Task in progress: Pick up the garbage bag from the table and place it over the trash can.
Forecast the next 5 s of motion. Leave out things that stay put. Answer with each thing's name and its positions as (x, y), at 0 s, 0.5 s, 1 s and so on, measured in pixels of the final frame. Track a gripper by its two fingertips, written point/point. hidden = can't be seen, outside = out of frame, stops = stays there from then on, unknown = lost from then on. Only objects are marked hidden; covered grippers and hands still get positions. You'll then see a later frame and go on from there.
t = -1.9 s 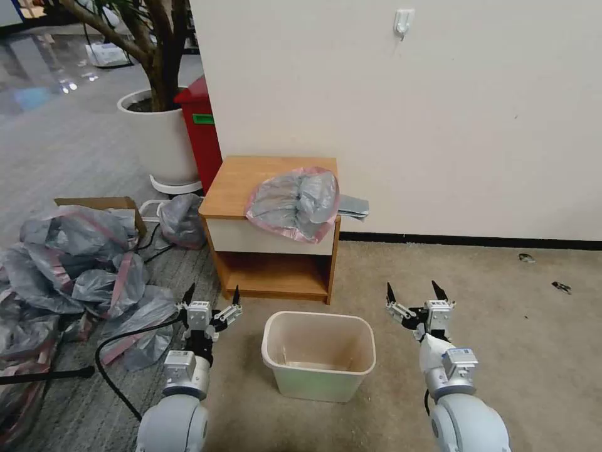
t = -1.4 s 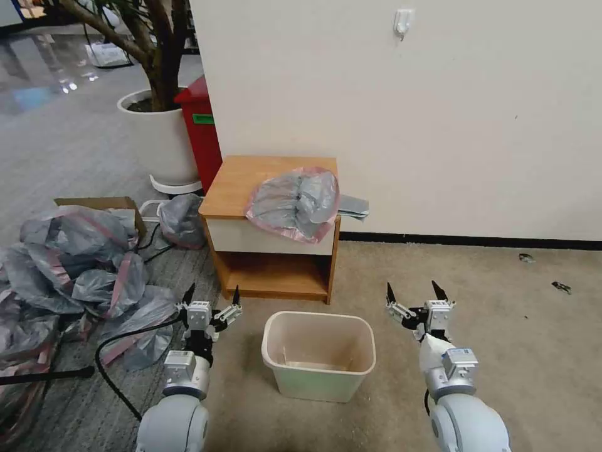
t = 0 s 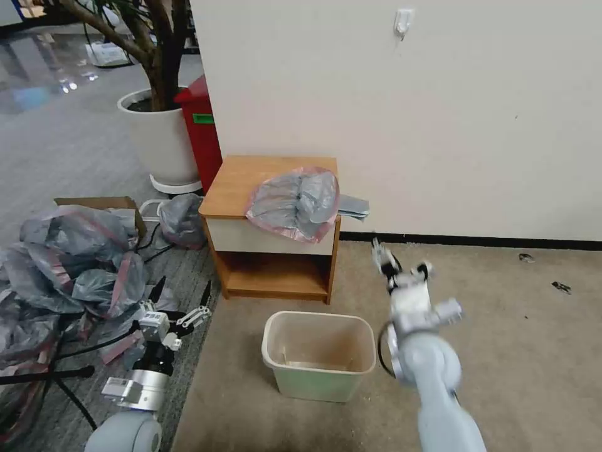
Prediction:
gray garbage bag with pink trim: (299, 204) (299, 205) (298, 206) (298, 206) (276, 247) (257, 314) (267, 334) (269, 337) (271, 341) stops
robot's left gripper: (166, 280)/(210, 284) (162, 287)/(208, 292) (167, 289)/(213, 293) (168, 292)/(213, 296) (168, 292)/(213, 296) (162, 292)/(208, 294) (164, 290)/(209, 292) (166, 292)/(211, 294) (169, 291)/(213, 295) (208, 284)/(246, 293) (234, 297)/(273, 299)
robot's right gripper: (386, 248)/(372, 225) (366, 230)/(357, 207) (363, 215)/(357, 202) (358, 206)/(358, 206) (331, 221)/(331, 221) (321, 311)/(320, 311) (324, 322)/(324, 322) (338, 327)/(338, 327) (347, 334)/(340, 330) (401, 316)/(372, 304) (435, 301)/(397, 283)

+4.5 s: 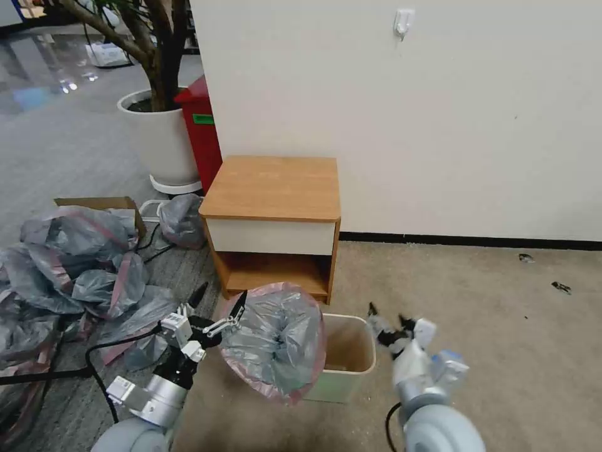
gray garbage bag with pink trim: (275, 342) (276, 342) (277, 343) (284, 344) (289, 345) (290, 344) (284, 342) (281, 331) (278, 320) stops
pale green trash can: (318, 356) (318, 356) (318, 356) (318, 356) (318, 356) (317, 357) (314, 359) (312, 344) (310, 328) (310, 324) (308, 322)
robot's left gripper: (208, 284)/(246, 293) (234, 297)/(273, 299) (236, 318)/(274, 321) (243, 322)/(280, 329) (258, 323)/(291, 329) (269, 340)/(284, 341) (267, 334)/(269, 334) (257, 301)/(259, 301) (261, 298)/(263, 298) stops
robot's right gripper: (401, 316)/(372, 304) (435, 301)/(397, 283) (450, 308)/(412, 288) (465, 317)/(426, 294) (469, 317)/(430, 294) (466, 317)/(427, 294) (461, 316)/(422, 294) (351, 303)/(317, 301) (314, 313)/(282, 312) (318, 309)/(286, 308) (303, 306)/(284, 306)

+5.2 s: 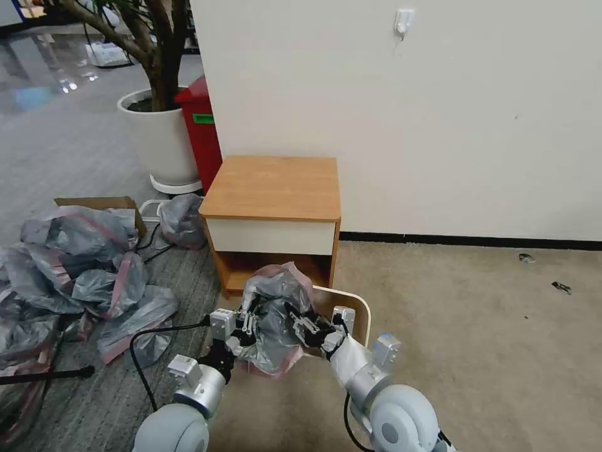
gray garbage bag with pink trim: (277, 317) (273, 315) (273, 311) (286, 303) (294, 299) (293, 297) (291, 292) (293, 292) (297, 292) (305, 296) (305, 296)
pale green trash can: (308, 321) (299, 316) (293, 312) (294, 311) (294, 310) (294, 306) (295, 301) (295, 300) (298, 301) (304, 304) (305, 304)
robot's left gripper: (257, 295)/(259, 295) (252, 291)/(254, 291) (246, 290)/(248, 290) (248, 295)/(250, 295) (245, 290)/(248, 290) (246, 286)/(248, 286) (242, 281)/(244, 281) (241, 283)/(243, 282) (248, 281)/(250, 281) (255, 283)/(257, 284) (254, 285)/(256, 285)
robot's right gripper: (299, 306)/(287, 306) (294, 307)/(294, 307) (304, 297)/(303, 297) (333, 275)/(333, 275) (356, 278)/(356, 278) (373, 284)/(363, 286) (397, 290)/(369, 295) (387, 287)/(361, 273) (335, 320)/(303, 313) (341, 323)/(308, 314) (333, 316)/(313, 310)

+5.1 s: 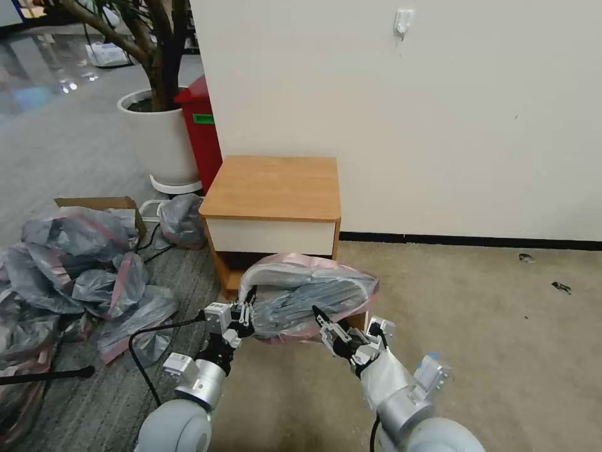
gray garbage bag with pink trim: (305, 296) (295, 292) (291, 288) (279, 281) (280, 281) (283, 282) (291, 284) (294, 287) (296, 288) (298, 287) (302, 288)
pale green trash can: (305, 304) (295, 299) (286, 292) (274, 283) (275, 282) (279, 282) (287, 284) (290, 287) (292, 288) (295, 287) (300, 289)
robot's left gripper: (254, 285)/(256, 285) (246, 281)/(248, 281) (236, 278)/(238, 278) (225, 273)/(227, 272) (232, 282)/(233, 281) (230, 284)/(232, 283) (241, 285)/(242, 284) (243, 287)/(244, 286) (243, 286)/(245, 285) (248, 286)/(249, 285) (252, 283)/(253, 282)
robot's right gripper: (331, 314)/(315, 309) (319, 311)/(319, 311) (314, 309)/(314, 309) (321, 317)/(321, 317) (341, 315)/(337, 316) (371, 283)/(351, 287) (367, 267)/(348, 259) (356, 262)/(346, 258) (350, 261)/(350, 261) (349, 257)/(349, 257) (359, 262)/(359, 262)

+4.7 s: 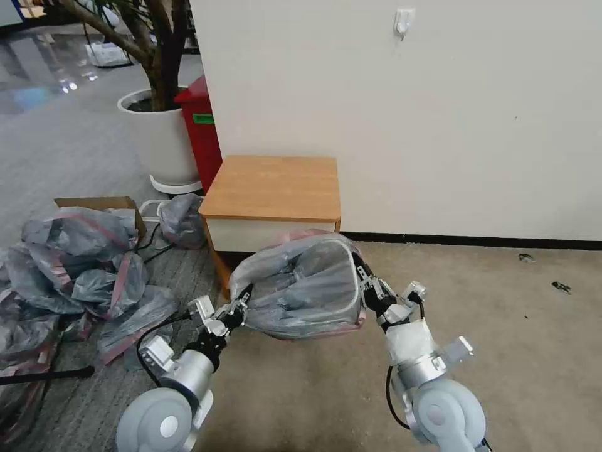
gray garbage bag with pink trim: (299, 286) (304, 289) (309, 291) (303, 287) (293, 280) (290, 301) (302, 311) (306, 316) (314, 322) (325, 327) (317, 325)
pale green trash can: (296, 287) (303, 290) (309, 292) (301, 289) (287, 282) (290, 302) (302, 313) (306, 318) (315, 324) (326, 330) (318, 328)
robot's left gripper: (251, 287)/(253, 286) (254, 281)/(255, 280) (258, 280)/(260, 279) (245, 276)/(247, 274) (241, 280)/(243, 279) (242, 287)/(244, 287) (254, 290)/(256, 290) (258, 293)/(260, 293) (267, 296)/(269, 296) (280, 301)/(282, 302) (269, 303)/(271, 304)
robot's right gripper: (354, 257)/(354, 257) (362, 267)/(362, 267) (365, 277)/(365, 277) (388, 281)/(374, 283) (402, 276)/(375, 277) (389, 227)/(347, 251) (325, 289)/(316, 298) (310, 308)/(310, 308) (307, 314)/(307, 314) (304, 313)/(304, 313) (301, 312)/(301, 312)

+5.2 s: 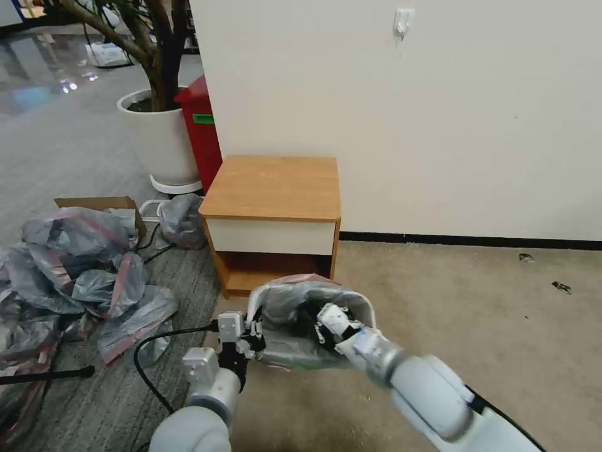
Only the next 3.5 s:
gray garbage bag with pink trim: (309, 323) (304, 345) (306, 362) (305, 370) (299, 370) stops
pale green trash can: (309, 326) (304, 347) (306, 363) (305, 371) (299, 371) stops
robot's left gripper: (260, 309)/(262, 309) (253, 331)/(255, 331) (258, 347)/(260, 347) (255, 349)/(267, 347) (238, 343)/(272, 338) (203, 306)/(245, 305) (197, 295)/(239, 299) (197, 295)/(239, 299)
robot's right gripper: (305, 308)/(305, 308) (340, 267)/(333, 270) (360, 276)/(330, 288) (361, 278)/(321, 295) (360, 280)/(321, 295) (384, 292)/(343, 297) (410, 301)/(367, 301) (409, 301)/(367, 301)

